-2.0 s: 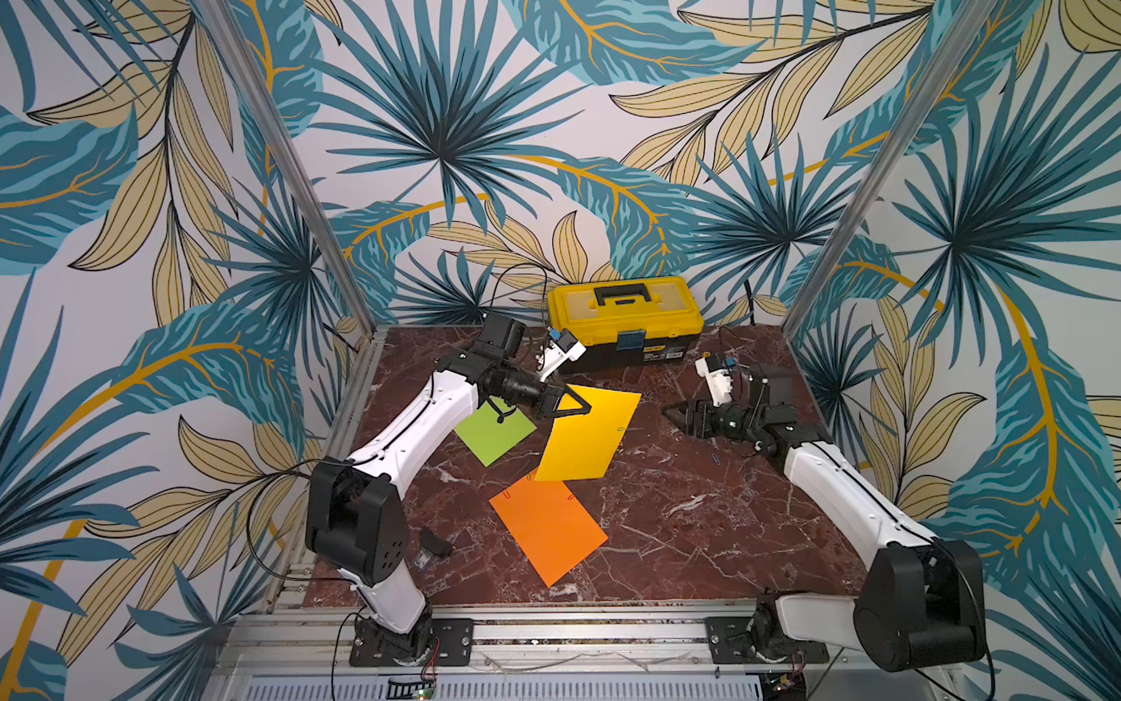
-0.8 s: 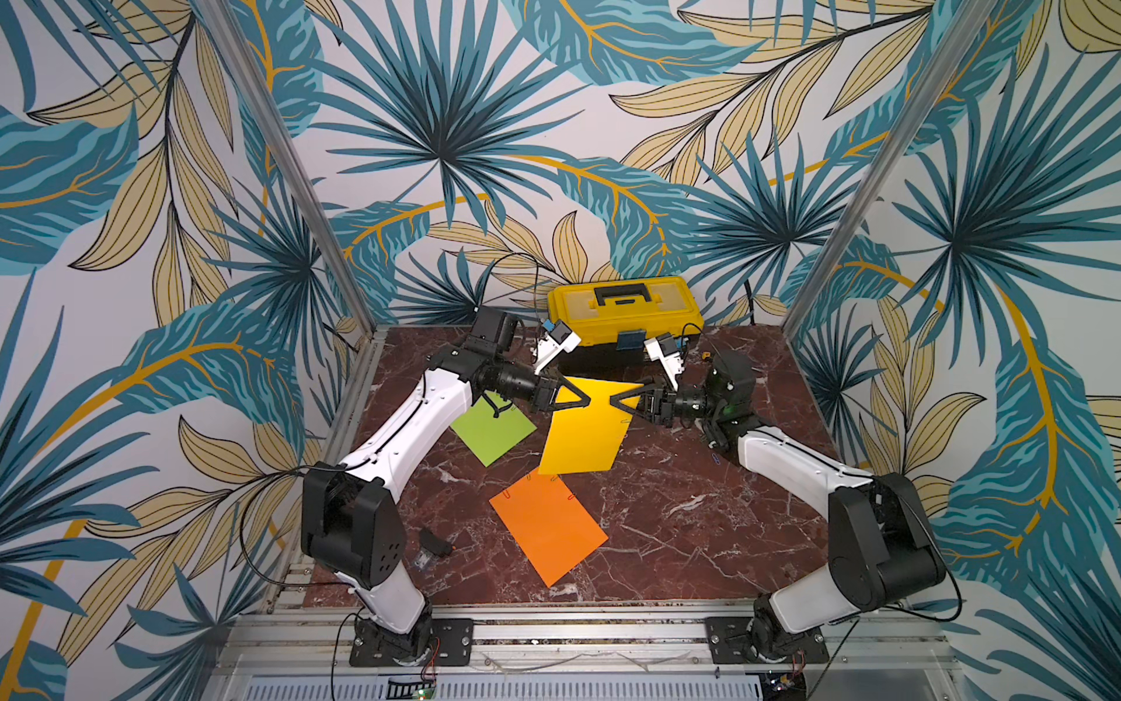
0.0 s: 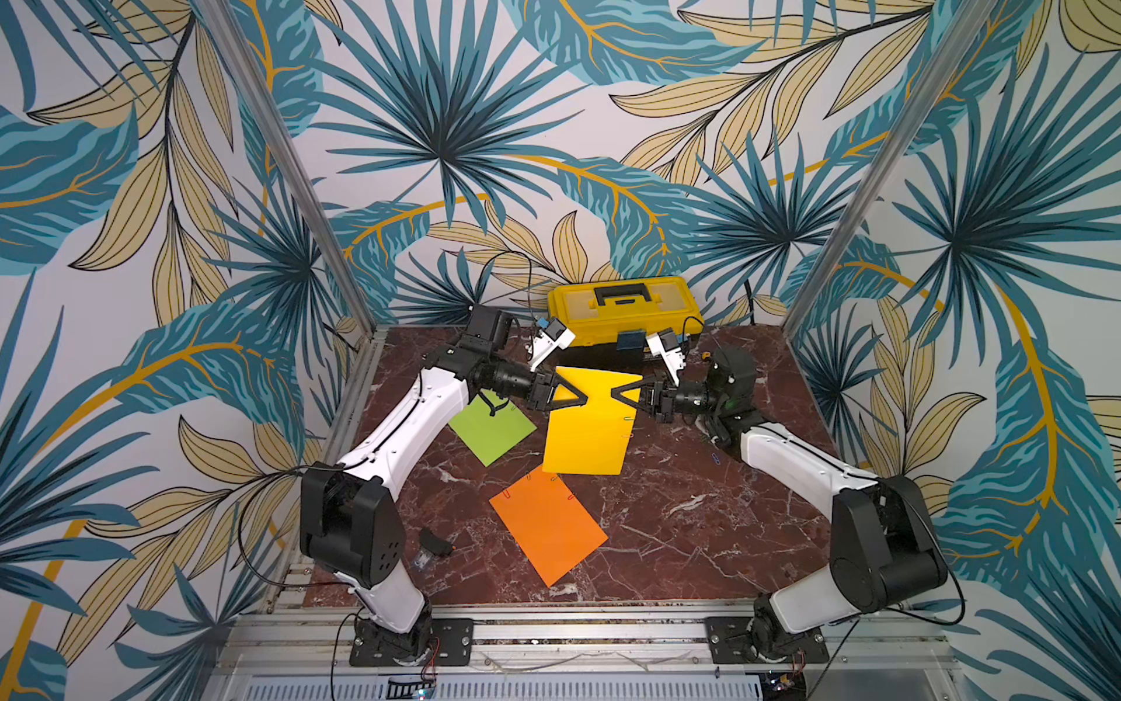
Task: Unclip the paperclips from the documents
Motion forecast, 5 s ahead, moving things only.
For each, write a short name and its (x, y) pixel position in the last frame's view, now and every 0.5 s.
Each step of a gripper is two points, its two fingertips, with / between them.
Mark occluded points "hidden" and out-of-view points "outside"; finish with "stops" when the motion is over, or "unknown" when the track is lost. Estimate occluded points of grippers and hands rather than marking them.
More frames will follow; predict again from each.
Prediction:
yellow paper sheet: (592, 421) (595, 405) (595, 400) (590, 395) (587, 394) (587, 395) (585, 396) (585, 400) stops
small paperclip: (634, 407) (639, 396) (639, 391) (629, 386) (624, 385) (625, 387) (625, 389) (624, 392) stops

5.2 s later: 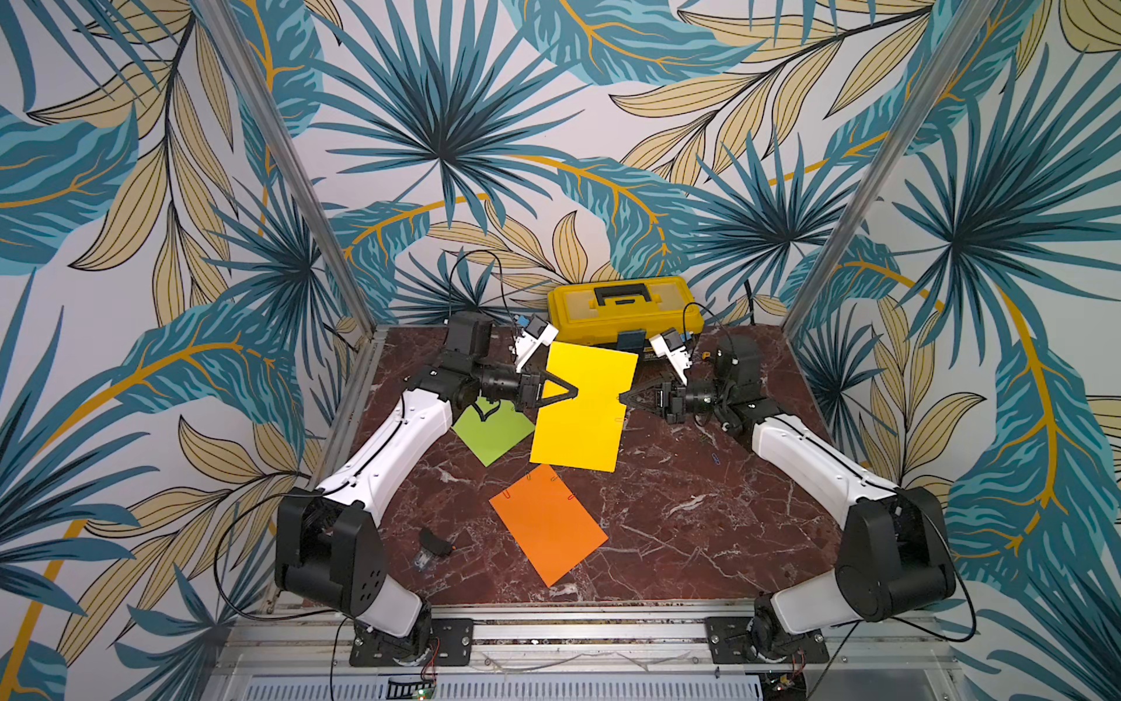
small paperclip: (622, 398) (625, 397) (639, 393) (649, 399) (677, 421) (697, 448) (701, 460) stops
right gripper: (618, 396)/(618, 400) (622, 395)/(622, 399) (639, 391)/(639, 395) (648, 397)/(649, 401) (676, 420)/(677, 423) (695, 447)/(697, 450) (701, 455)/(701, 461) (691, 439)/(691, 449) (661, 410)/(665, 420) (638, 394)/(637, 402) (622, 382)/(624, 391)

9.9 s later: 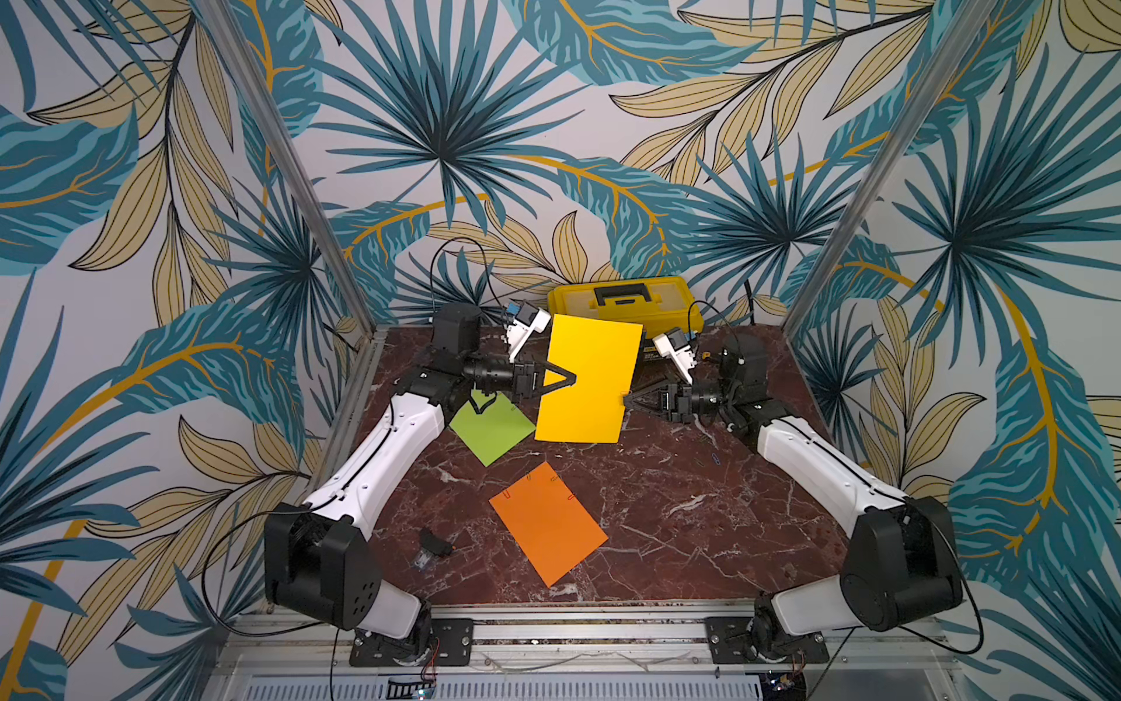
small paperclip: (625, 398) (625, 398) (625, 398) (625, 398) (625, 398) (625, 398) (626, 397) (632, 396) (641, 397) (665, 408) (692, 434)
right gripper: (625, 396)/(625, 401) (624, 396)/(624, 400) (622, 396)/(622, 400) (622, 395)/(622, 400) (622, 395)/(622, 400) (622, 396)/(622, 400) (624, 396)/(624, 399) (632, 394)/(632, 398) (641, 395)/(641, 399) (664, 406)/(665, 410) (690, 432)/(692, 435)

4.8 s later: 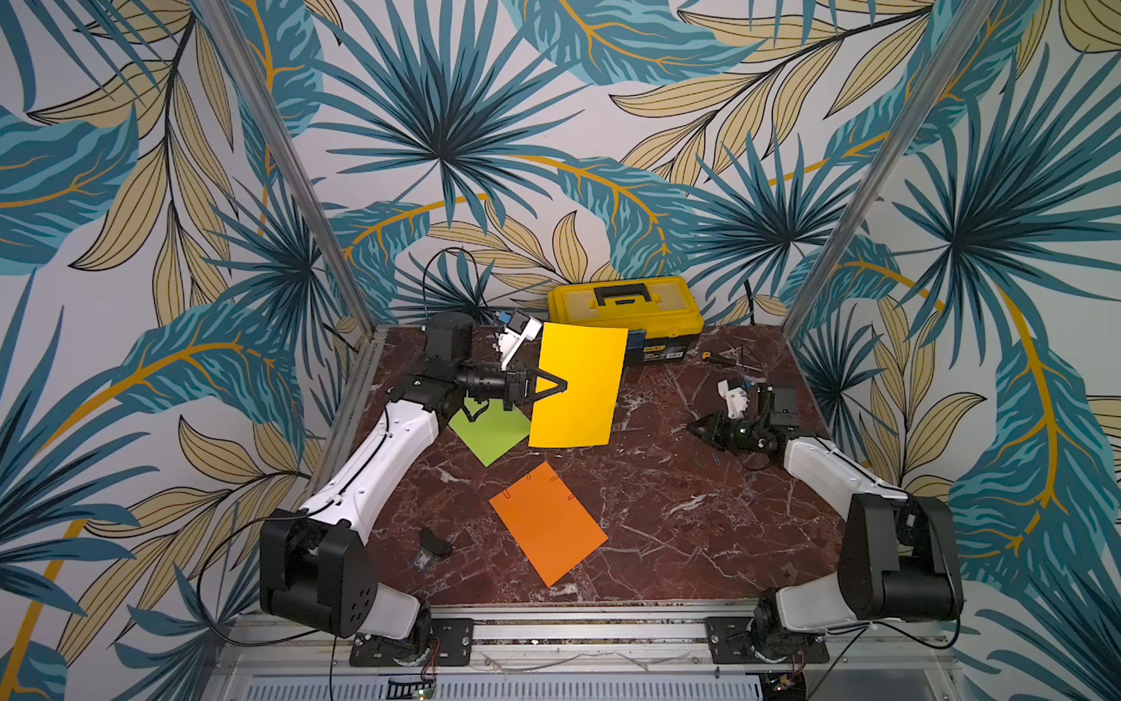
yellow paper sheet: (578, 386) (578, 388) (578, 392) (576, 401) (575, 409) stops
small paperclip: (688, 428) (697, 443) (703, 453) (704, 455) (705, 456) (706, 457) (706, 457) (706, 457) (706, 457) (706, 457) hidden
left gripper: (567, 386)/(566, 389) (569, 387)/(567, 390) (569, 390)/(567, 393) (567, 396)/(565, 400) (565, 403)/(563, 406) (566, 405)/(564, 409) (569, 400)/(568, 407) (568, 389)/(568, 412) (555, 413)/(554, 436) (534, 458)/(535, 481) (515, 489)/(522, 513)
right gripper: (687, 426)/(688, 429) (695, 441)/(697, 445) (701, 447)/(704, 452) (702, 440)/(708, 448) (703, 432)/(712, 444) (704, 428)/(715, 442) (704, 428)/(714, 442) (700, 427)/(711, 441) (672, 433)/(680, 444) (627, 455)/(635, 465) (590, 485)/(599, 494)

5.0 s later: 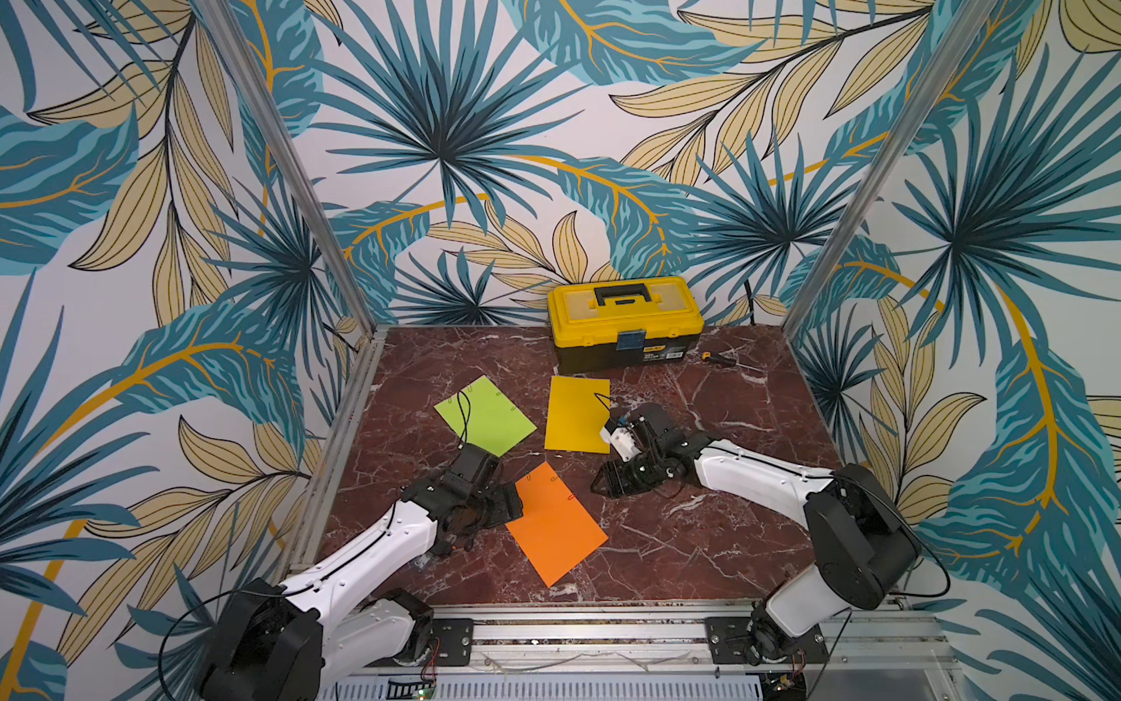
orange paper sheet: (548, 522) (550, 522) (554, 522) (570, 524) (579, 523) stops
left gripper: (515, 489)/(522, 513) (522, 487)/(526, 510) (531, 485)/(532, 506) (550, 484)/(553, 505) (562, 482)/(564, 503) (562, 480)/(563, 501) stops
right gripper: (590, 485)/(599, 494) (585, 501)/(593, 509) (580, 508)/(589, 517) (589, 526)/(598, 532) (599, 525)/(608, 532) (598, 510)/(606, 517) (594, 492)/(603, 499) (586, 491)/(593, 496) (578, 491)/(584, 495) stops

